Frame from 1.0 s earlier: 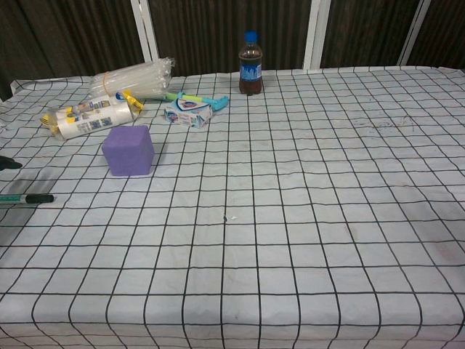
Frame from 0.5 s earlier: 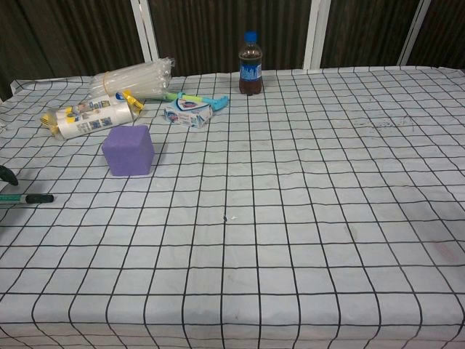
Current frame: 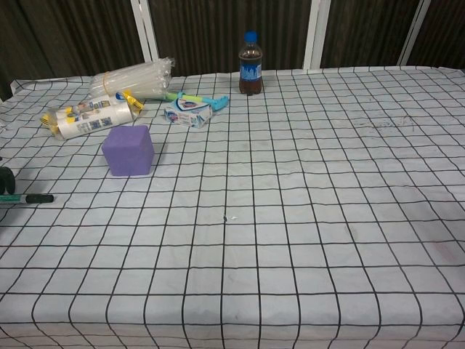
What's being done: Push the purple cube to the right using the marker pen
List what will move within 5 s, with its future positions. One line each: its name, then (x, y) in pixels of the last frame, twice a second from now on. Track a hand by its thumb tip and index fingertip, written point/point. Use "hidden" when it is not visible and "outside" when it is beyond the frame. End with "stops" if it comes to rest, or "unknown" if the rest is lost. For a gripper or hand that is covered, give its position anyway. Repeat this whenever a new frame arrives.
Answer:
purple cube: (129, 151) (129, 151) (129, 151) (129, 151) (129, 151) (155, 147) (209, 148) (240, 150) stops
green marker pen with black cap: (20, 198) (20, 200) (25, 194) (36, 169) (59, 156) (102, 148) (155, 150) (191, 153) (111, 163) (59, 186) (64, 191)
left five-fingered robot hand: (0, 211)/(12, 193) (7, 207)/(14, 196) (10, 202)/(15, 191) (26, 178)/(30, 166) (53, 164)/(56, 153) (97, 155)/(100, 145) (146, 158)/(149, 147) (179, 161)/(182, 150) (100, 169)/(105, 158) (38, 190)/(52, 162) (28, 193)/(51, 140)

